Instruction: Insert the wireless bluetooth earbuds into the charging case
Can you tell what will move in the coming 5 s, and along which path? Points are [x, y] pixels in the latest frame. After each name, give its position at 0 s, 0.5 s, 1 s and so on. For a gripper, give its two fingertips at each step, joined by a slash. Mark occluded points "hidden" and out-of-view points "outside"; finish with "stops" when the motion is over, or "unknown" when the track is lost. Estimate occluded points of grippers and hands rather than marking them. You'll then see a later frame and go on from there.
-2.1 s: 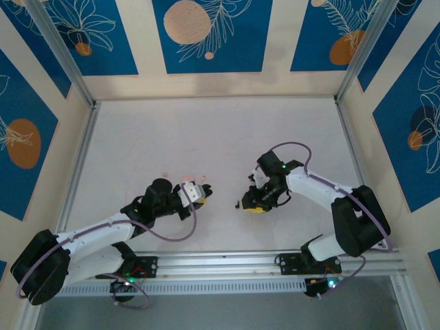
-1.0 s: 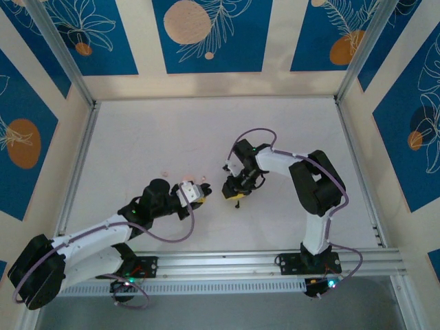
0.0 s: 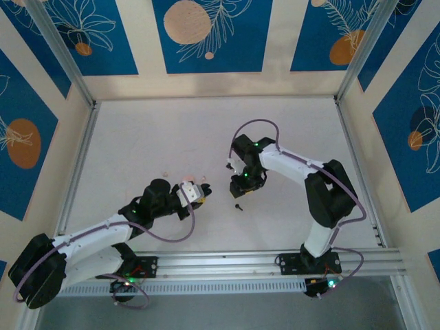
black charging case: [206, 190] [205, 189] [205, 189] [205, 189] [205, 189] [210, 190] [217, 190] [218, 186] [218, 183] [218, 181] [217, 180]
robot's left gripper: [203, 194]/[204, 197] [202, 194]/[204, 197] [202, 194]/[203, 197] [202, 194]/[203, 197] [202, 194]/[203, 197] [209, 197]/[210, 200] [216, 194]/[217, 196] [218, 190]/[219, 193] [218, 188]/[220, 191] [219, 184]/[220, 187] [219, 184]/[220, 187]
robot's right gripper: [236, 197]/[244, 193] [236, 205]/[241, 202] [236, 208]/[241, 204] [236, 207]/[241, 204] [237, 206]/[240, 204] [234, 189]/[236, 188] [228, 178]/[230, 177] [222, 177]/[224, 176] [221, 177]/[223, 176] [220, 178]/[223, 177] [221, 178]/[228, 175]

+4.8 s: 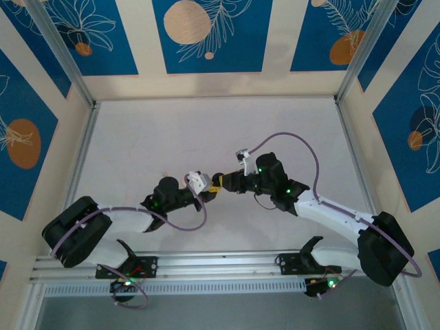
black charging case: [218, 180] [217, 180] [217, 187] [219, 189] [220, 189] [220, 189] [222, 189] stops
robot's left gripper: [218, 184]/[220, 187] [216, 184]/[218, 186] [217, 191]/[218, 194] [218, 194]/[219, 197] [217, 192]/[218, 195] [219, 193]/[220, 196] [220, 191]/[221, 194] [223, 194]/[224, 197] [224, 194]/[224, 197] [223, 193]/[224, 196] [224, 190]/[225, 193]
robot's right gripper: [220, 178]/[226, 176] [225, 175]/[233, 171] [227, 176]/[230, 172] [218, 184]/[218, 180] [227, 184]/[227, 179] [217, 186]/[219, 182] [232, 181]/[232, 176] [228, 181]/[229, 177] [226, 188]/[226, 184] [229, 195]/[229, 190] [240, 196]/[240, 184]

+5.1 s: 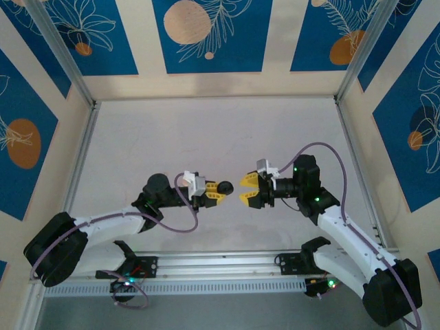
black charging case: [225, 188] [225, 189] [225, 191] [225, 192] [224, 190] [224, 189] [225, 191] [225, 192] [229, 186] [237, 179] [245, 178]
robot's left gripper: [225, 191]/[225, 194] [225, 192]/[225, 195] [225, 193]/[225, 196] [222, 188]/[223, 202] [222, 190]/[223, 203] [221, 191]/[222, 204] [220, 191]/[221, 205] [221, 188]/[223, 202] [220, 183]/[222, 197] [202, 171]/[212, 184] [193, 170]/[206, 178]
robot's right gripper: [239, 196]/[240, 184] [232, 200]/[231, 190] [228, 195]/[228, 192] [229, 199]/[229, 196] [228, 193]/[228, 191] [229, 193]/[228, 191] [230, 195]/[230, 193] [229, 197]/[229, 195] [230, 191]/[230, 189] [240, 180]/[242, 180] [249, 182]/[251, 183]

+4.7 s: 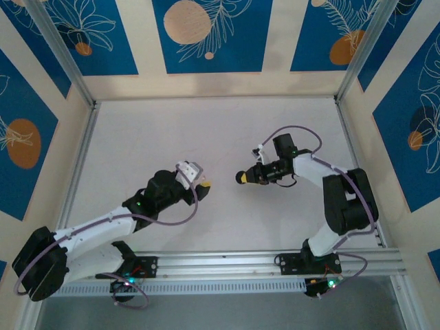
black charging case: [241, 177] [247, 179] [253, 181] stops
pink charging case: hidden hidden [188, 181] [188, 181] [188, 181] [188, 181] hidden [204, 192] [209, 193] [214, 192] [215, 190]
robot's left gripper: [197, 172]/[209, 182] [190, 170]/[203, 177] [181, 168]/[193, 169] [177, 176]/[190, 177] [180, 180]/[194, 182] [183, 181]/[193, 182] [183, 179]/[193, 181] [198, 186]/[204, 193] [208, 195]/[210, 205] stops
robot's right gripper: [244, 180]/[245, 180] [251, 183]/[254, 184] [255, 179]/[264, 180] [251, 174]/[261, 173] [246, 176]/[256, 175] [245, 176]/[254, 175] [244, 168]/[251, 167] [237, 168]/[241, 167] [222, 182]/[225, 182] [215, 193]/[218, 195] [213, 195]/[215, 197]

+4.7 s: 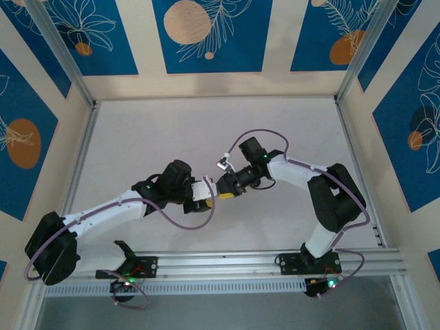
robot's left gripper: [211, 193]/[212, 203] [211, 193]/[213, 203] [210, 185]/[214, 204] [212, 181]/[217, 199] [217, 185]/[220, 201] [222, 191]/[222, 201] [222, 190]/[222, 199] [221, 191]/[221, 196] [219, 189]/[220, 194] [219, 186]/[220, 191] [220, 184]/[221, 189]
robot's right gripper: [213, 195]/[216, 196] [213, 195]/[215, 197] [214, 193]/[215, 193] [225, 185]/[225, 183] [229, 189]/[229, 187] [228, 193]/[227, 191] [227, 195]/[227, 193] [227, 194]/[226, 189] [232, 179]/[233, 172] [230, 185]/[230, 176] [224, 189]/[223, 180]

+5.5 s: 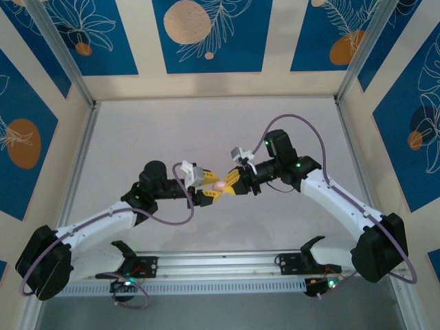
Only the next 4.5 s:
pink charging case: [221, 187] [222, 188] [221, 187] [221, 188] [223, 189] [222, 188] [223, 184] [223, 185] [223, 191] [219, 198]
robot's left gripper: [219, 180]/[221, 193] [220, 183]/[221, 194] [220, 184]/[221, 196] [220, 184]/[221, 195] [220, 187]/[220, 193] [218, 188]/[218, 191] [218, 184]/[219, 187] [219, 184]/[219, 186] [213, 186]/[215, 201] [211, 194]/[212, 210]
robot's right gripper: [224, 187]/[224, 185] [226, 188]/[225, 185] [225, 188]/[224, 185] [224, 189]/[224, 186] [225, 184]/[225, 175] [231, 181]/[231, 171] [227, 189]/[225, 178] [226, 185]/[226, 181] [228, 189]/[227, 186] [222, 201]/[222, 197]

